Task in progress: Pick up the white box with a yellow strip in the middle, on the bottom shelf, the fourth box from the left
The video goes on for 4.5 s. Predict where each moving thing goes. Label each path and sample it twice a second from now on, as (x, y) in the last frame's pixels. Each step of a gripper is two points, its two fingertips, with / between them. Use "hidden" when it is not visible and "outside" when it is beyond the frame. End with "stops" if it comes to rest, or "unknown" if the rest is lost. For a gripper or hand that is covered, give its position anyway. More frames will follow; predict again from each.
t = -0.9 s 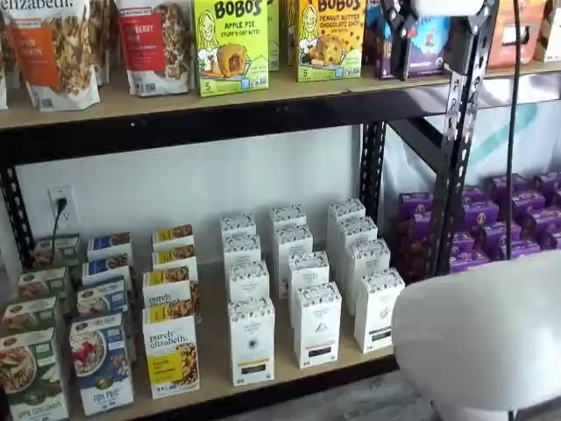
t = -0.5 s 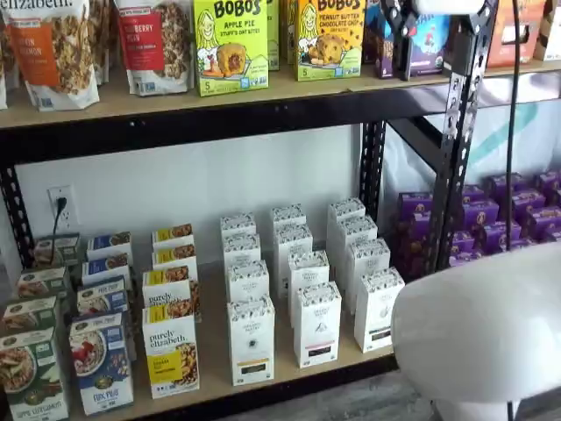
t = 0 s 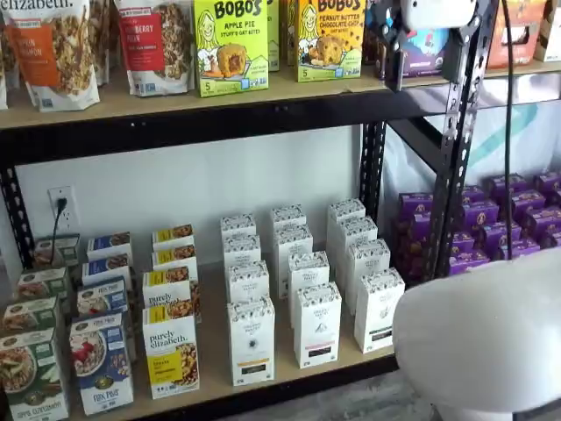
gripper: (394, 83)/(448, 76) (369, 117)/(421, 110) (334, 163)/(383, 156) (305, 202)/(352, 193) (302, 215)/(345, 205) (293, 234)/(334, 225) (284, 261)/(322, 253) (272, 275)/(309, 267) (261, 292)/(297, 285) (256, 305)/(290, 297)

